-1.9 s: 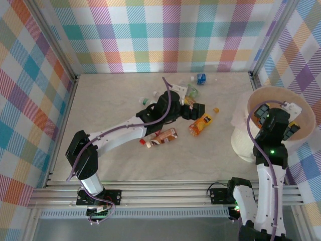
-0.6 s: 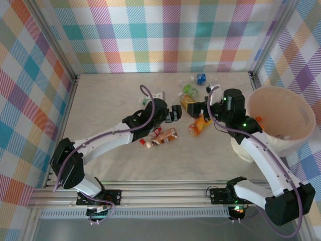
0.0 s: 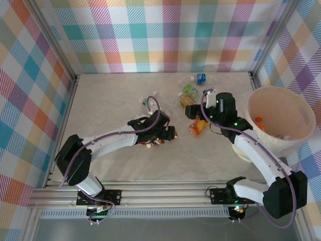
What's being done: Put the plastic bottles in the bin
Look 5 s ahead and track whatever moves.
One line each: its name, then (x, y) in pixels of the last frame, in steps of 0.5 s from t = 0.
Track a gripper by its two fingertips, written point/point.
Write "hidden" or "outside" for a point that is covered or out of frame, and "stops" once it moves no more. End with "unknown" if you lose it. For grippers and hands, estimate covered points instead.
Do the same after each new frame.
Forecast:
brown coffee bottle: (162, 138) (167, 141) (172, 143) (178, 132) (185, 117) (192, 103) (194, 99) (196, 95) (225, 85) hidden hidden
robot's left gripper: (153, 131)/(170, 132) (160, 141)/(175, 148) (165, 146)/(176, 152) (169, 146)/(175, 149) (176, 125)/(182, 127) (193, 110)/(196, 113) (196, 110)/(199, 113) (196, 107)/(200, 112) (186, 101)/(198, 106) (173, 99)/(189, 101) (168, 102)/(185, 101)
robot's right gripper: (187, 107)/(203, 104) (189, 106)/(206, 103) (193, 105)/(211, 104) (195, 104)/(212, 104) (192, 95)/(205, 96) (189, 92)/(200, 94) (189, 91)/(194, 92) (191, 90)/(196, 91) (217, 78)/(229, 78) (273, 77)/(288, 80) (287, 90)/(301, 95)

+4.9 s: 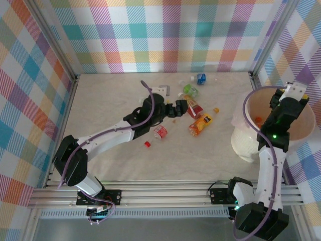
clear cola bottle with red label: (162, 131) (162, 131) (162, 131) (162, 131) (162, 131) (162, 131) (162, 131) (164, 131) (168, 127) (179, 110) (188, 98)
robot's left gripper: (168, 102)/(185, 102) (168, 103)/(185, 102) (167, 103)/(184, 103) (163, 105)/(180, 103) (150, 110)/(168, 107) (151, 124)/(168, 127) (151, 132)/(165, 138) (154, 134)/(165, 141) (158, 134)/(167, 139) (172, 119)/(181, 121) (187, 108)/(192, 110)
robot's right gripper: (288, 89)/(302, 94) (287, 91)/(300, 95) (271, 89)/(292, 94) (266, 85)/(288, 92) (230, 84)/(246, 89) (193, 96)/(208, 97) (193, 97)/(208, 98) (194, 99)/(210, 101) (197, 98)/(214, 100) (195, 98)/(209, 101) (197, 86)/(205, 90)

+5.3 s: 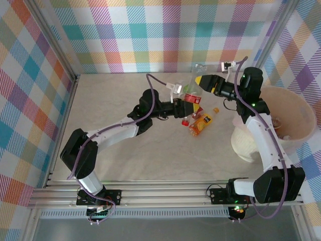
clear cola bottle with red label: (194, 92) (199, 94) (202, 92) (214, 83) (245, 68) hidden hidden hidden hidden hidden hidden
robot's left gripper: (195, 105)/(199, 107) (199, 106)/(202, 109) (200, 107)/(202, 109) (195, 107)/(202, 110) (181, 105)/(193, 110) (173, 105)/(188, 107) (173, 106)/(188, 105) (170, 109)/(186, 107) (168, 109)/(184, 107) (161, 109)/(178, 106) (155, 110)/(172, 106)
robot's right gripper: (196, 79)/(203, 82) (194, 77)/(198, 77) (195, 78)/(199, 79) (210, 68)/(217, 68) (242, 47)/(255, 47) (278, 57)/(294, 59) (277, 87)/(290, 91) (259, 99)/(274, 103) (249, 95)/(269, 101) (247, 91)/(269, 96) (213, 81)/(232, 76)

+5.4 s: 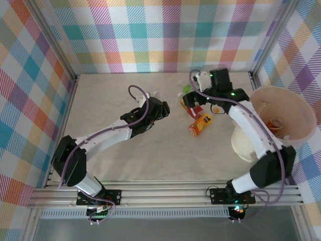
amber tea bottle with red label: (191, 106) (191, 106) (190, 106) (189, 106) (192, 96) (209, 86) (240, 75) (293, 87) hidden hidden (267, 126)
robot's left gripper: (146, 112)/(163, 106) (146, 114)/(162, 108) (145, 116)/(162, 109) (148, 116)/(165, 110) (163, 110)/(179, 108) (183, 102)/(197, 107) (194, 102)/(207, 109) (188, 100)/(204, 105) (185, 100)/(201, 101) (184, 98)/(201, 99) (182, 97)/(199, 97)
robot's right gripper: (186, 98)/(202, 91) (182, 105)/(197, 99) (182, 111)/(196, 105) (183, 112)/(193, 108) (187, 97)/(197, 93) (194, 89)/(205, 86) (231, 78)/(247, 78) (281, 93)/(298, 97) (302, 108)/(318, 115) (295, 108)/(316, 119) (290, 105)/(314, 118)

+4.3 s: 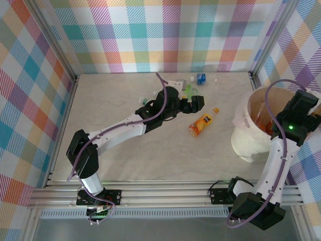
amber tea bottle with red label: hidden (267, 126) (267, 126) hidden (276, 131) stops
clear square bottle with white label: hidden hidden hidden (139, 121) (139, 121) (144, 119) (148, 116) (169, 105) (189, 93) (197, 91) (200, 92)
robot's left gripper: (186, 98)/(202, 99) (183, 97)/(200, 98) (171, 99)/(190, 97) (135, 103)/(153, 104) (128, 119)/(144, 124) (131, 124)/(144, 129) (137, 119)/(150, 126) (170, 107)/(182, 115) (183, 96)/(195, 105) (187, 97)/(198, 107) (192, 95)/(203, 105)
robot's right gripper: (299, 109)/(316, 118) (292, 107)/(317, 120) (271, 94)/(292, 106) (211, 85)/(228, 85) (206, 86)/(224, 87) (207, 86)/(226, 87) (204, 88)/(220, 91) (198, 89)/(211, 93) (192, 91)/(204, 94) (193, 90)/(202, 91) (194, 90)/(201, 91)

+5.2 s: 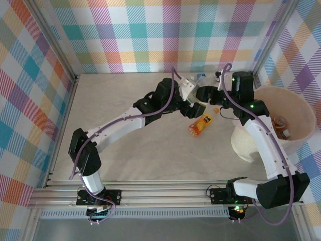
amber tea bottle with red label: (276, 131) hidden (268, 127) (268, 127) (268, 127) (268, 127) (268, 127) (268, 127) (268, 127) (268, 127) hidden
clear square bottle with white label: (202, 92) (235, 76) (278, 80) hidden hidden hidden hidden (266, 113) (267, 114) (273, 127) hidden
robot's left gripper: (192, 95)/(204, 106) (189, 92)/(203, 103) (180, 91)/(197, 96) (183, 90)/(200, 94) (183, 90)/(200, 94) (182, 92)/(199, 96) (181, 93)/(199, 96) (181, 93)/(198, 96) (182, 93)/(199, 97) (180, 93)/(198, 96) (162, 98)/(180, 95)
robot's right gripper: (197, 91)/(204, 92) (230, 73)/(242, 74) (284, 81)/(299, 85) (283, 90)/(300, 96) (270, 92)/(293, 99) (269, 94)/(288, 101) (277, 95)/(288, 100) (282, 91)/(293, 98) (272, 94)/(282, 101) (265, 90)/(284, 102) (210, 84)/(230, 86)

